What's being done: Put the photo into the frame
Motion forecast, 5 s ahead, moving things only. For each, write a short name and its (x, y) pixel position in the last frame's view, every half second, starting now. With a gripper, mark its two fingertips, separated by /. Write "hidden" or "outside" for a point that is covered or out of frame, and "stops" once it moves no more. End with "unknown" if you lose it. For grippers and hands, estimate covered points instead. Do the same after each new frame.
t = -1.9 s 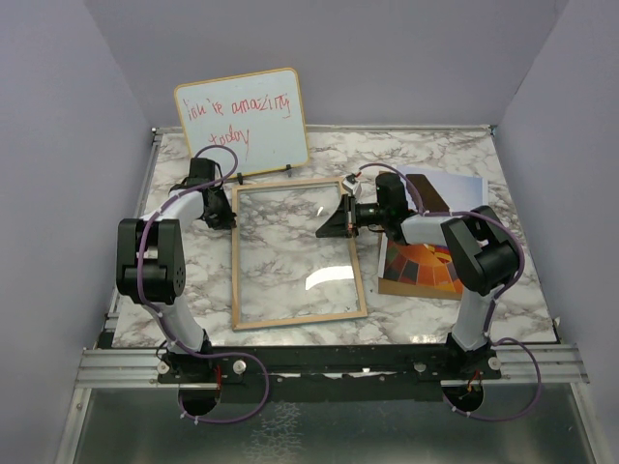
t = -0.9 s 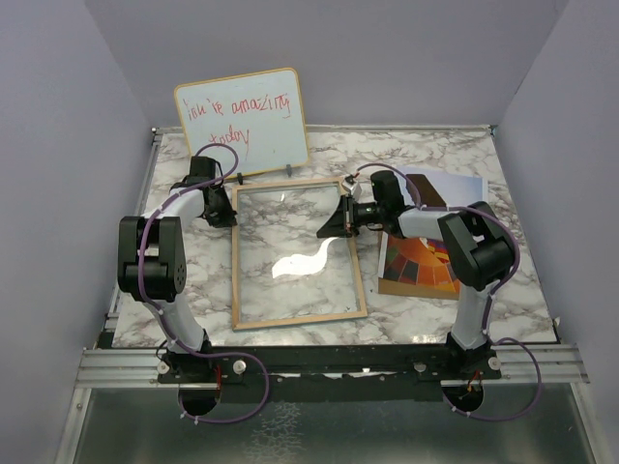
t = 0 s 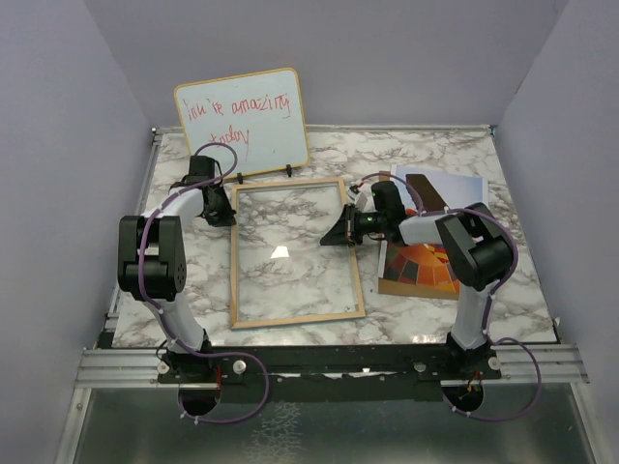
robot's right gripper: (321, 243)/(321, 243) (321, 242)/(321, 243) (320, 242)/(321, 242) (319, 242)/(325, 247) (321, 236)/(334, 245) (326, 238)/(343, 247) (333, 239)/(351, 247) (342, 237)/(356, 242) (340, 239)/(348, 242) (338, 235)/(351, 239) (340, 225)/(351, 228)

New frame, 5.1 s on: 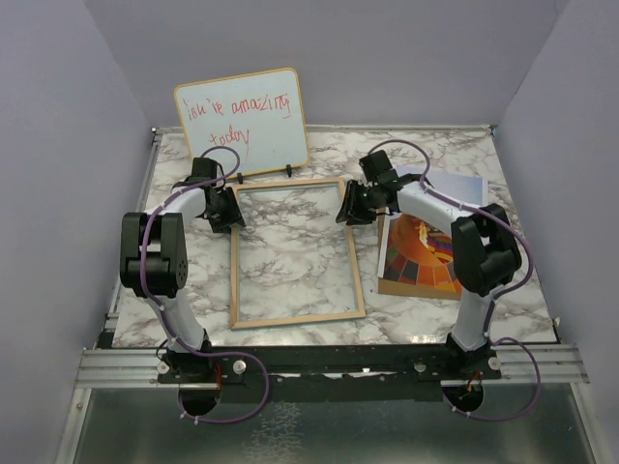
wooden picture frame: (293, 252) (295, 252) (297, 252) (297, 252) (297, 253) (298, 253) (302, 255) (311, 262) stops
clear plastic pane: (293, 252) (295, 252) (297, 252) (297, 252) (297, 253) (298, 253) (302, 255) (311, 262) stops
robot's left gripper: (232, 230)/(244, 224) (235, 230)/(246, 225) (237, 230)/(250, 224) (230, 228)/(254, 218) (228, 222)/(252, 210) (237, 220)/(255, 211) (244, 223)/(260, 214) (245, 231)/(268, 219) (250, 241)/(264, 232) (252, 236)/(262, 230) (251, 235)/(262, 229)
robot's right gripper: (338, 221)/(347, 223) (336, 224)/(345, 226) (333, 226)/(342, 227) (337, 204)/(356, 208) (339, 217)/(360, 222) (336, 218)/(354, 223) (345, 227)/(361, 232) (359, 225)/(375, 231) (353, 227)/(369, 234) (350, 223)/(367, 232) (357, 220)/(376, 229)

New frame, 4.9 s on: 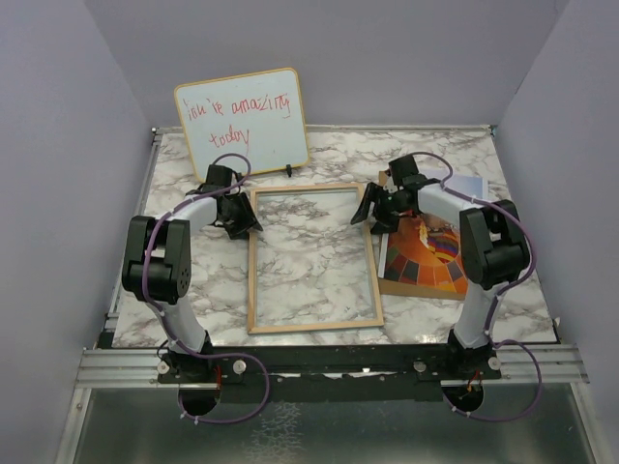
wooden picture frame: (311, 258) (312, 259) (320, 261) (327, 262) (327, 262) (327, 262) (328, 262) (327, 262) stops
clear plastic pane: (311, 258) (312, 259) (320, 261) (327, 262) (327, 262) (327, 262) (328, 262) (327, 262) stops
robot's left gripper: (251, 235)/(262, 229) (250, 242)/(260, 236) (264, 250)/(268, 246) (233, 242)/(249, 228) (212, 246)/(227, 231) (220, 265)/(235, 250) (229, 269)/(243, 254) (244, 263)/(258, 240) (264, 254)/(274, 232) (268, 250)/(277, 230) (278, 251)/(284, 239)
robot's right gripper: (353, 222)/(371, 231) (358, 207)/(376, 214) (314, 218)/(327, 220) (276, 246)/(292, 246) (259, 253)/(273, 252) (264, 256)/(275, 256) (267, 256)/(271, 256) (265, 254)/(269, 254) (264, 258)/(268, 258) (262, 260)/(266, 260) (256, 263)/(265, 263)

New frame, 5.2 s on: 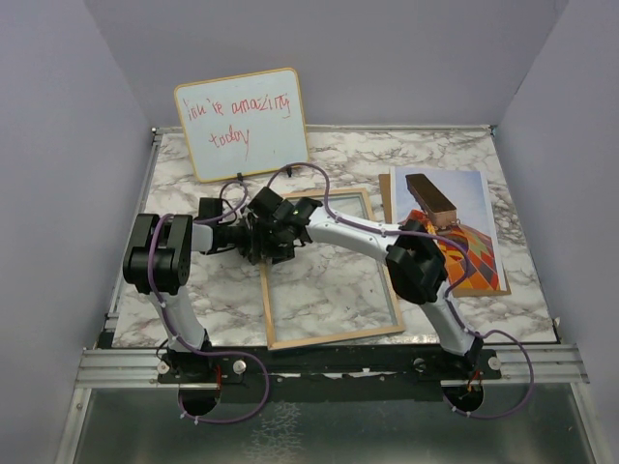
robot's left gripper: (277, 251)/(282, 241) (274, 251)/(280, 241) (275, 249)/(278, 244) (277, 240)/(279, 236) (278, 240)/(281, 236) (275, 243)/(282, 234) (276, 243)/(287, 232) (270, 241)/(287, 229) (264, 240)/(284, 229) (257, 239)/(279, 228) (251, 240)/(274, 230)
robot's right gripper: (253, 263)/(273, 263) (274, 255)/(298, 254) (331, 237)/(353, 244) (350, 216)/(369, 226) (363, 214)/(382, 224) (368, 228)/(383, 233) (371, 232)/(384, 236) (382, 235)/(385, 235) (387, 232)/(396, 234) (375, 233)/(390, 237) (381, 240)/(384, 240)

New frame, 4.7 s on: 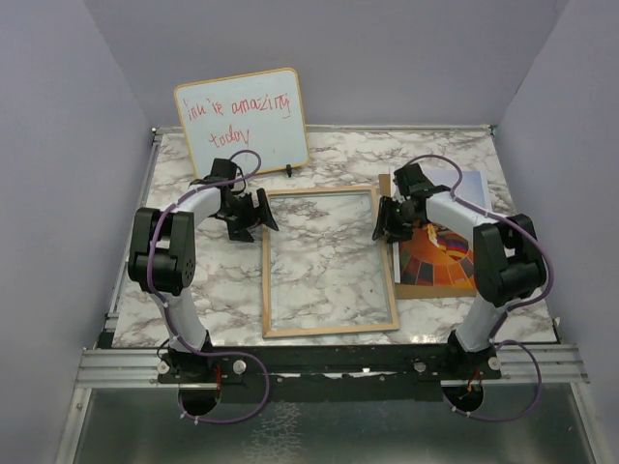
robot's right gripper: (375, 237)/(389, 241) (384, 239)/(385, 239) (375, 238)/(382, 240) (362, 241)/(371, 245) (380, 231)/(395, 236) (372, 240)/(391, 243) (380, 242)/(385, 243) (386, 242)/(388, 242) (372, 243)/(389, 245) (376, 248)/(384, 249) (386, 247)/(388, 248)

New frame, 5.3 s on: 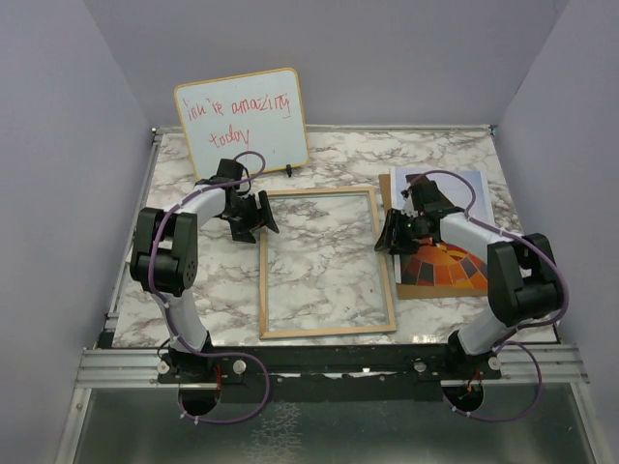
robot's left gripper: (257, 240)/(278, 232) (257, 240)/(278, 232) (260, 237)/(281, 228) (261, 233)/(283, 224) (262, 233)/(283, 224) (262, 234)/(283, 224) (261, 233)/(284, 222) (247, 228)/(267, 217) (248, 236)/(261, 229) (255, 235)/(261, 232) (256, 235)/(262, 232)
robot's right gripper: (378, 248)/(392, 251) (375, 249)/(384, 252) (383, 249)/(386, 250) (383, 243)/(384, 243) (366, 239)/(373, 243) (359, 240)/(366, 247) (357, 245)/(357, 245) (355, 242)/(355, 243) (353, 240)/(353, 240) stops

